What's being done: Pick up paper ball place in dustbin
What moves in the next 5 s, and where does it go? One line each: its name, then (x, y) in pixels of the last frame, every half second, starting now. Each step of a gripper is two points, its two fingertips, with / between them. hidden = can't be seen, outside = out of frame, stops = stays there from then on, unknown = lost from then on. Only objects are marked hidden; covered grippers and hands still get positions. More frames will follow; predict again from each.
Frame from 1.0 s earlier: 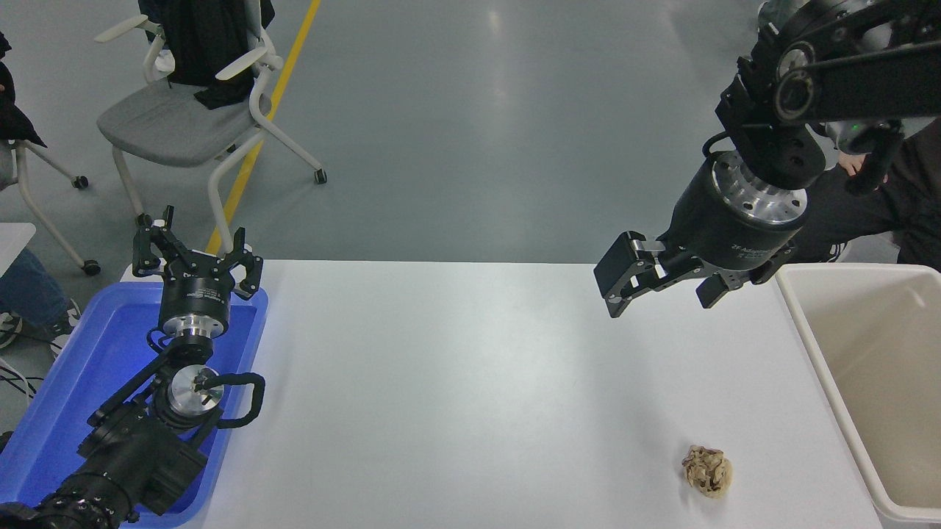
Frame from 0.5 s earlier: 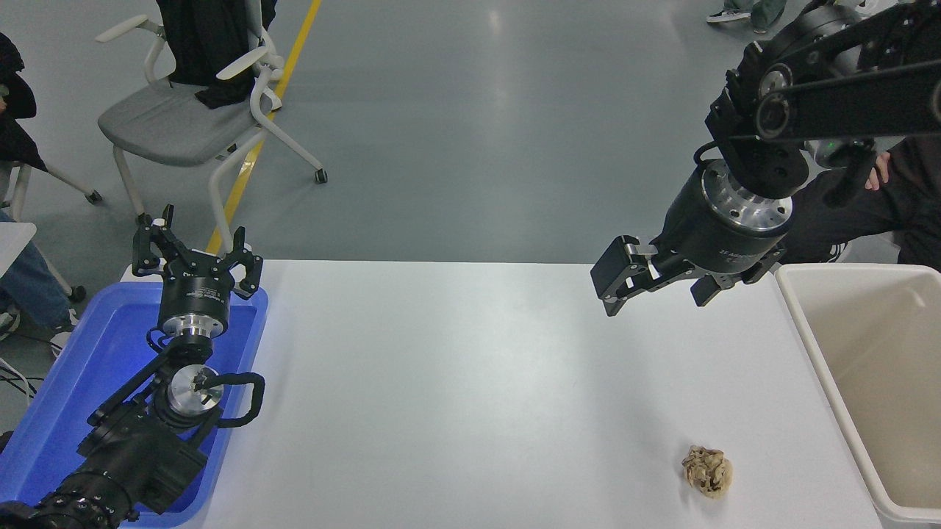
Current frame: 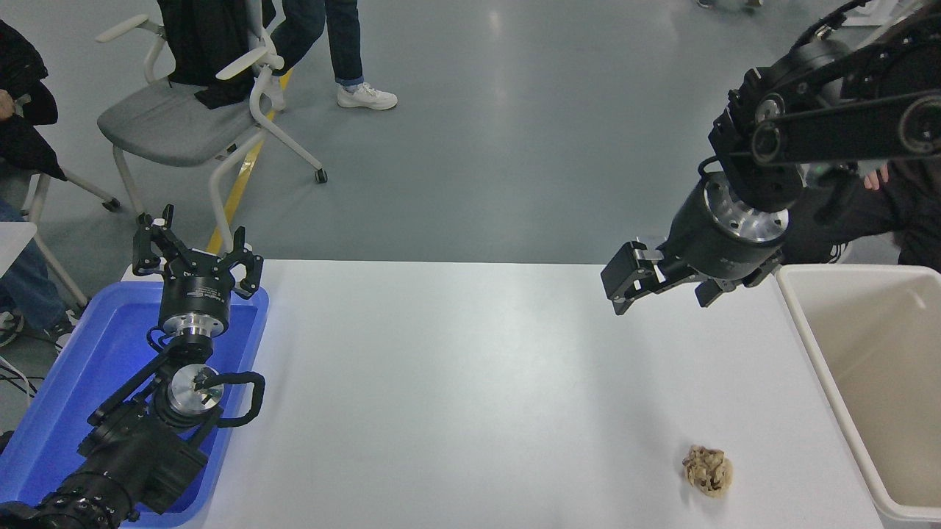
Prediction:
crumpled brown paper ball: (707, 470) (707, 470) (707, 470) (707, 470) (707, 470) (705, 467) (755, 385) (821, 320) (900, 267) hidden hidden
robot's right gripper: (627, 305)/(703, 299) (708, 368)/(777, 367) (708, 430)/(771, 435) (702, 460)/(762, 466) (697, 471)/(739, 475) (712, 465)/(712, 465) (760, 387)/(760, 387) (828, 298)/(828, 298) (924, 262)/(924, 262) outside outside

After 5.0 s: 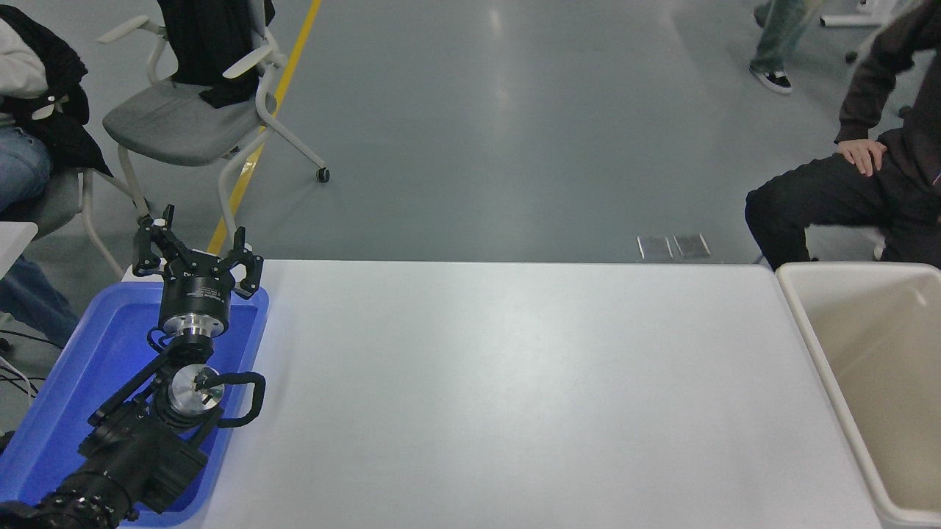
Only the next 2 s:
robot's right gripper: outside (902, 371)/outside (870, 360)/(933, 394) (804, 227)/(814, 279) (716, 170)/(675, 219)

